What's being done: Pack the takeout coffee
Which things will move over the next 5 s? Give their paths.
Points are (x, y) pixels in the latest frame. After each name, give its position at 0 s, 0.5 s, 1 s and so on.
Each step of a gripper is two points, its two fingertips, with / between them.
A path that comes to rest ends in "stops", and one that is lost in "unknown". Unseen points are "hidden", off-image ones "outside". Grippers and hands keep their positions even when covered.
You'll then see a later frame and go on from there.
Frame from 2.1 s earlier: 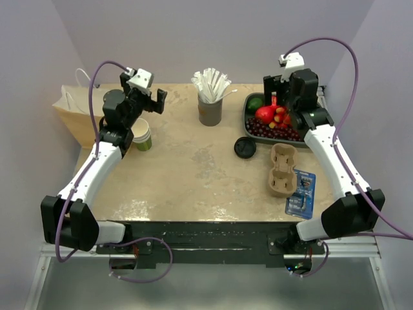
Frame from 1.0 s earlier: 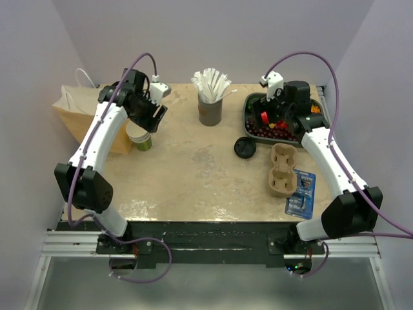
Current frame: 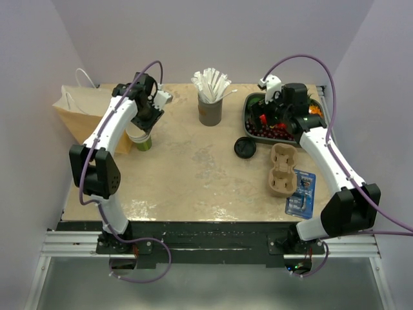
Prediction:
green paper cup: (140, 133) (140, 133) (141, 126) (140, 123) (144, 125) (147, 130) (141, 127) stops
stack of green paper cups: (141, 137) (141, 137) (143, 131) (142, 128) (146, 130) (150, 134) (143, 132) (144, 131) (145, 133) (144, 132) (142, 131)
robot's left gripper: (143, 129)/(149, 133) (146, 131)/(148, 132) (145, 128)/(145, 128) (142, 121)/(142, 121) (147, 115)/(147, 115) (150, 120)/(150, 120) (143, 122)/(143, 122) stops
robot's right gripper: (251, 120)/(270, 109) (251, 121)/(270, 110) (250, 121)/(270, 110) (249, 123)/(267, 112) (247, 121)/(266, 111) (222, 114)/(239, 105) (179, 115)/(195, 113) (156, 123)/(170, 126) (147, 124)/(159, 128) stops

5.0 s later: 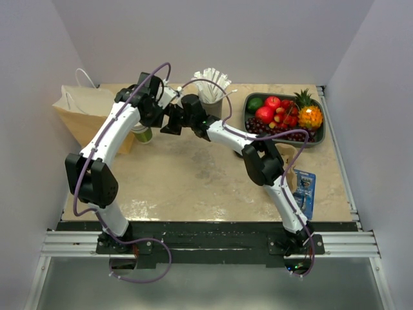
green paper cup: (140, 126) (141, 130) (139, 126) (138, 126) (138, 126) (137, 126) (136, 125) (136, 120) (135, 113) (140, 111) (176, 140)
robot's left gripper: (145, 122)/(145, 122) (143, 122)/(143, 122) (142, 123)/(142, 123) (141, 123)/(141, 123) (141, 123)/(141, 123) (141, 122)/(141, 122) (142, 122)/(142, 122) (146, 118)/(146, 118) (136, 108)/(136, 108) (135, 101)/(135, 101) (179, 141)/(179, 141)
robot's right gripper: (147, 126)/(161, 131) (151, 133)/(165, 138) (151, 136)/(164, 140) (149, 132)/(159, 135) (146, 125)/(156, 130) (143, 122)/(156, 127) (144, 124)/(156, 129) (145, 135)/(159, 139) (141, 132)/(154, 133) (146, 118)/(159, 110) (218, 112)/(235, 97)

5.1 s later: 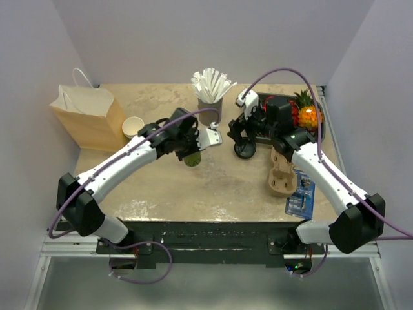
black cup lid: (245, 147) (245, 147) (245, 147) (245, 147) (245, 147) (245, 147) (245, 147) (245, 147) (243, 147) (243, 146) (227, 129)
robot's left gripper: (190, 151)/(190, 151) (198, 154)/(198, 154) (200, 156)/(201, 160) (173, 121)/(185, 132) (169, 120)/(181, 130) (167, 119)/(179, 129) (168, 120)/(180, 129) (168, 120)/(180, 130) (168, 122)/(180, 131) (169, 124)/(180, 133) (177, 128)/(188, 137)
robot's right gripper: (228, 133)/(243, 117) (240, 143)/(253, 129) (240, 144)/(253, 129) (241, 137)/(244, 124) (243, 138)/(241, 128) (242, 138)/(240, 130) (238, 140)/(236, 136) (239, 141)/(238, 138) (239, 140)/(238, 138) (242, 138)/(242, 138) (235, 122)/(235, 122)

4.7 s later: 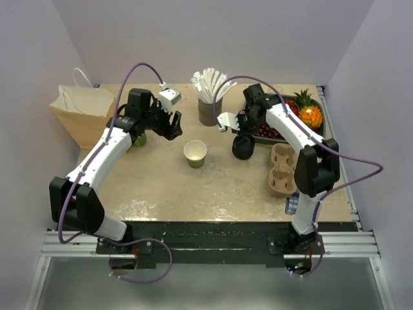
black cup lid: (244, 145) (218, 121) (205, 118) (200, 123) (196, 131) (193, 135) (193, 139) (193, 142) (193, 143) (194, 145) (194, 146)
robot's left gripper: (170, 124)/(182, 132) (186, 122)/(196, 134) (193, 119)/(203, 130) (188, 116)/(199, 125) (182, 121)/(196, 136) (162, 119)/(181, 129) (161, 111)/(180, 116) (169, 113)/(185, 118) (174, 125)/(189, 130) (178, 129)/(191, 134) (176, 125)/(188, 131)
robot's right gripper: (243, 134)/(243, 134) (224, 111)/(224, 111) (212, 109)/(212, 109) (208, 113)/(209, 113) (206, 126)/(206, 126) (198, 125)/(198, 125) (197, 130)/(197, 130) (197, 136)/(197, 136) (198, 140)/(199, 139) (200, 145)/(200, 143) (201, 146)/(202, 141)

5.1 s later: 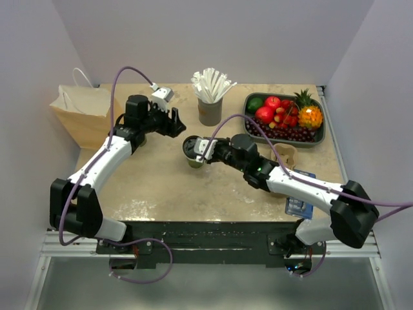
black cup lid: (194, 147) (194, 147) (197, 149) (197, 149) (198, 149) (197, 142) (197, 135) (197, 138) (196, 140) stops
robot's left gripper: (173, 122)/(185, 128) (177, 134)/(184, 137) (184, 137)/(189, 140) (188, 138)/(190, 139) (190, 140)/(190, 140) (188, 136)/(188, 136) (197, 128)/(197, 128) (197, 130)/(197, 130) (195, 132)/(195, 132) stops
robot's right gripper: (202, 143)/(203, 138) (211, 133)/(214, 128) (213, 134)/(216, 129) (213, 134)/(216, 129) (213, 134)/(216, 129) (214, 132)/(218, 127) (226, 114)/(232, 110) (214, 140)/(222, 133) (207, 148)/(214, 140) stops

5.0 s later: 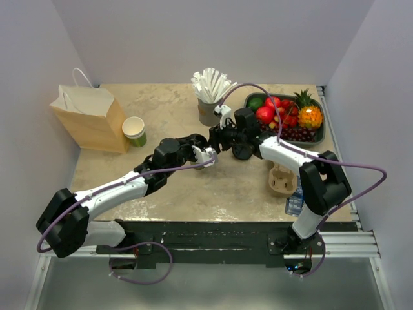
black cup lid: (196, 143) (197, 146) (197, 148) (196, 149) hidden (192, 143) hidden hidden (182, 145) stops
robot's left gripper: (195, 135)/(195, 135) (197, 141)/(197, 141) (200, 145)/(200, 145) (202, 148)/(203, 151) (203, 150)/(205, 156) (204, 153)/(206, 159) (204, 152)/(206, 158) (177, 124)/(183, 133) (180, 145)/(181, 149) (184, 151)/(185, 154) (183, 156)/(183, 157)
robot's right gripper: (205, 148)/(213, 142) (205, 148)/(214, 142) (206, 148)/(214, 141) (206, 149)/(214, 143) (206, 148)/(215, 142) (207, 148)/(217, 142) (208, 149)/(217, 142) (209, 141)/(219, 132) (223, 133)/(234, 123) (231, 129)/(242, 121) (231, 129)/(243, 121)

